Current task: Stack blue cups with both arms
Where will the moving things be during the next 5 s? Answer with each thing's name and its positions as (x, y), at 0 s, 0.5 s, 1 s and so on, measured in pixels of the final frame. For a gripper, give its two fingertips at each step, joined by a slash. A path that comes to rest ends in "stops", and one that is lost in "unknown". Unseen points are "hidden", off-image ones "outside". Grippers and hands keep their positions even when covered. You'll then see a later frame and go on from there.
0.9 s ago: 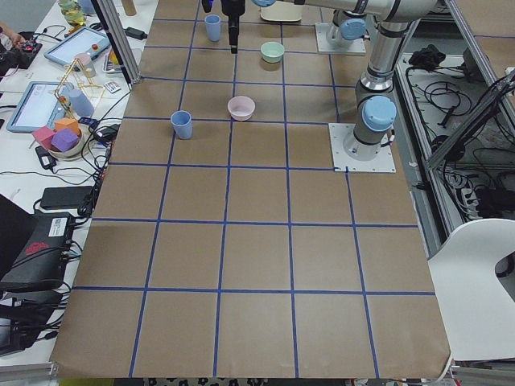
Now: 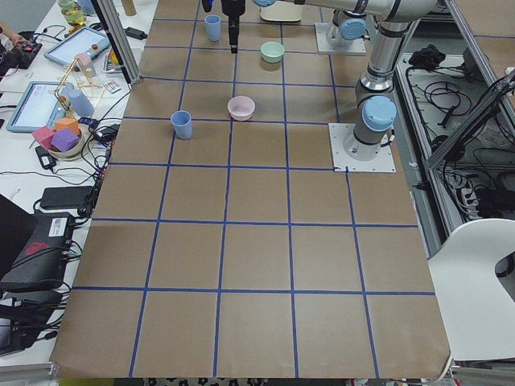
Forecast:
blue cup: (182, 125) (182, 125) (182, 125) (182, 125) (182, 125) (182, 124) (183, 121) (184, 117) (201, 92) (217, 67) (218, 67)
right gripper: (234, 53)/(234, 50) (234, 53)/(234, 50) (234, 53)/(234, 50) (218, 68)/(219, 64) (196, 88)/(197, 84) (177, 106)/(178, 102) (180, 109)/(181, 105) (182, 111)/(183, 107) (200, 86)/(200, 83) (216, 60)/(216, 57) (214, 54)/(214, 51)

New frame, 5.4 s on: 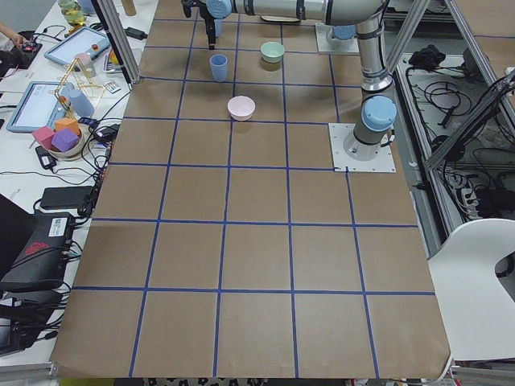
blue cup: (212, 27) (212, 15) (215, 24) (218, 36) (220, 47) (217, 55) stops
right gripper: (212, 50)/(212, 46) (233, 53)/(233, 49) (235, 55)/(236, 52) stops
left gripper: outside (208, 6)/(212, 5) (212, 17)/(215, 15) (215, 29)/(219, 27) (217, 39)/(222, 38) (215, 41)/(220, 43) (212, 40)/(215, 39) outside outside outside outside

